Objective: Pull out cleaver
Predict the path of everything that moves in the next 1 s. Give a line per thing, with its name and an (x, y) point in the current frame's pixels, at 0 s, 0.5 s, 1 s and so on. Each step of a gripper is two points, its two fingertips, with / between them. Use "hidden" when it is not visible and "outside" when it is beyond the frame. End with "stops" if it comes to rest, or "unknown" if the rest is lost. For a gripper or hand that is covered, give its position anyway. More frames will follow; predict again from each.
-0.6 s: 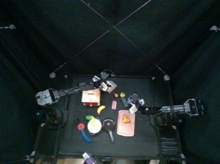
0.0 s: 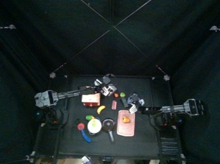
left gripper: (110, 92)/(113, 90) (108, 92)/(111, 88) (105, 92)/(109, 88)

